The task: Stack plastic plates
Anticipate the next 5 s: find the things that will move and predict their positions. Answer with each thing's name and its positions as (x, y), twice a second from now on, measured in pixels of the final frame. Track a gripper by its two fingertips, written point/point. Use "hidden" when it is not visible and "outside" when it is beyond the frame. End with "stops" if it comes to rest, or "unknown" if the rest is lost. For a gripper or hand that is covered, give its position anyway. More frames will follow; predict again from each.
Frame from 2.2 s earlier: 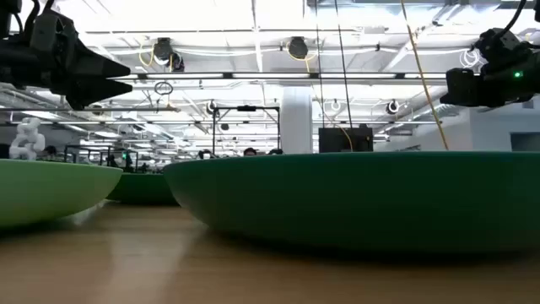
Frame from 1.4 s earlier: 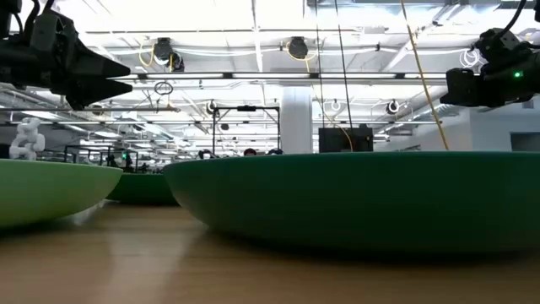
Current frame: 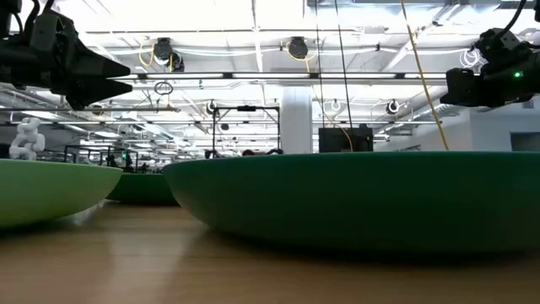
robot's left gripper: (133, 88)/(130, 72) (133, 88)/(130, 72) (133, 86)/(129, 75) (136, 63)/(124, 32) (153, 43)/(141, 9) (190, 33)/outside (165, 95)/(168, 74) (137, 157)/(118, 147) (137, 160)/(112, 152) (140, 166)/(115, 156) (128, 184)/(97, 177)
robot's right gripper: (441, 104)/(444, 103) (441, 103)/(443, 103) (421, 93)/(423, 95) (404, 63)/(404, 66) (387, 42)/(388, 44) (382, 18)/(384, 19) stops

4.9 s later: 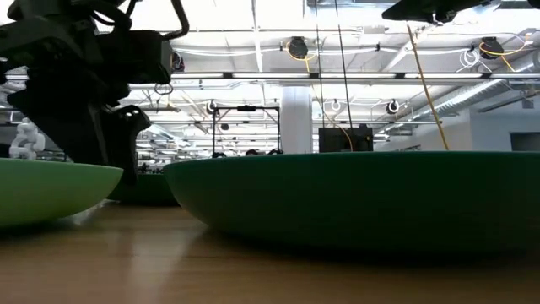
light green plate: (13, 193) (11, 193) (9, 193) (9, 193) (9, 193) (9, 193) (2, 193) (23, 177) (86, 112) (174, 89) (167, 131)
robot's left gripper: (128, 184)/(98, 177) (140, 163)/(110, 152) (122, 133)/(73, 123) (120, 170)/(61, 167) (124, 169)/(64, 166) (123, 191)/(60, 191) (100, 192)/(84, 192) (105, 157)/(104, 157) (146, 79)/(146, 79) (162, 88)/(162, 88) (151, 114)/(151, 114)

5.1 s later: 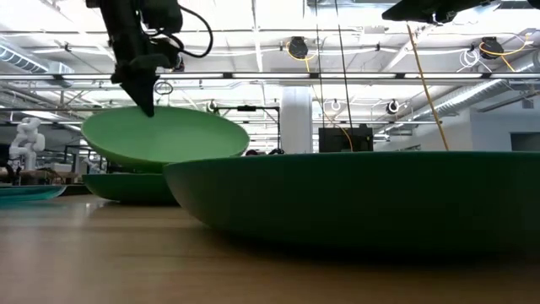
light green plate: (165, 139) (164, 149) (164, 161) (164, 173) (163, 178) stops
robot's left gripper: (151, 116)/(151, 116) (151, 122)/(152, 122) (154, 121)/(154, 121) (153, 121)/(155, 121) (161, 117)/(163, 117) (199, 80)/(199, 79) (169, 70)/(161, 69) (152, 8)/(146, 5) (145, 22)/(143, 21) (134, 42)/(132, 40) (139, 46)/(138, 44)
robot's right gripper: (382, 15)/(383, 15) (382, 15)/(383, 15) (382, 15)/(383, 15) (382, 15)/(383, 15) (382, 15)/(383, 15) (382, 15)/(383, 15) (382, 15)/(383, 15) (376, 10)/(377, 12) (328, 15)/(329, 16) (303, 49)/(303, 50) (300, 102)/(299, 103)

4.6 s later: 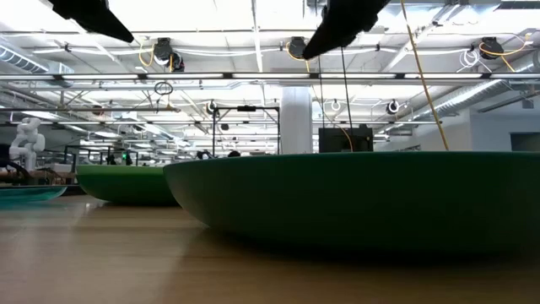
dark green plate: (380, 202) (380, 202) (380, 202) (382, 165) (366, 166) (324, 197) (276, 162) (224, 105) (216, 133) (208, 161) (175, 168)
robot's left gripper: (134, 41)/(132, 38) (140, 48)/(139, 46) (142, 50)/(141, 49) (142, 50)/(141, 49) (142, 50)/(141, 49) (142, 50)/(141, 49) (142, 50)/(141, 49) (142, 50)/(141, 49) (142, 50)/(142, 49) (142, 49)/(142, 49) (145, 56)/(146, 54)
robot's right gripper: (304, 59)/(303, 61) (299, 109)/(297, 109) (294, 147)/(289, 148) (299, 194)/(293, 191) (291, 199)/(289, 198) (282, 194)/(282, 194) (276, 119)/(276, 119) (263, 119)/(263, 120) (263, 133)/(263, 133) (256, 130)/(262, 135) (253, 116)/(261, 120)

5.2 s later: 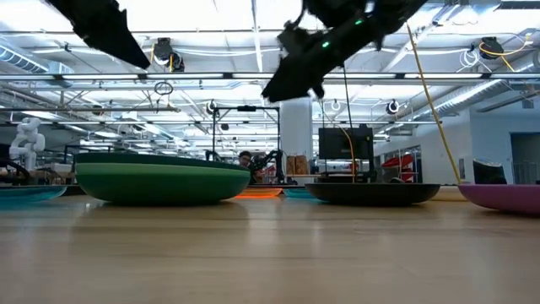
black plate: (372, 193) (372, 193) (372, 193) (372, 193) (370, 193) (353, 194) (310, 143) (244, 112) (197, 128) (188, 149) hidden
robot's left gripper: (149, 69)/(150, 67) (174, 75)/(175, 75) (184, 76)/(184, 78) (185, 79)/(185, 82) (182, 82)/(183, 84) (181, 82)/(182, 84) (182, 79)/(183, 81) (173, 56)/(174, 58) (151, 55)/(153, 56) stops
robot's right gripper: (264, 95)/(269, 100) (331, 87)/(333, 96) (424, 147)/(433, 150) (422, 176)/(433, 175) (409, 198)/(419, 197) (392, 192)/(393, 192) (345, 143)/(345, 143) (281, 120)/(281, 120) (237, 131)/(237, 131) (231, 144)/(234, 145) (231, 143)/(237, 146)

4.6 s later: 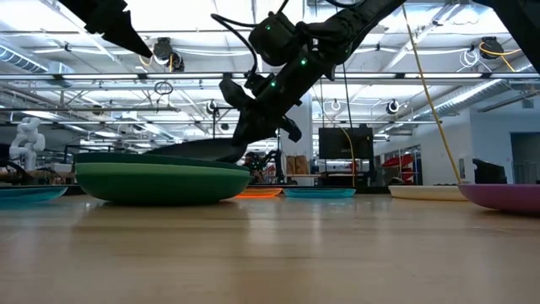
purple plate: (535, 199) (535, 199) (535, 199) (535, 199) (535, 199) (535, 199) (532, 199) (519, 197) (506, 195) (391, 152) (277, 123)
robot's right gripper: (231, 144)/(234, 146) (233, 137)/(240, 140) (294, 120)/(299, 123) (450, 133)/(441, 134) (468, 168)/(459, 167) (469, 172)/(450, 169) (473, 195)/(453, 191) (466, 198)/(449, 194) (471, 193)/(470, 193) (380, 144)/(380, 144) (298, 125)/(299, 125)

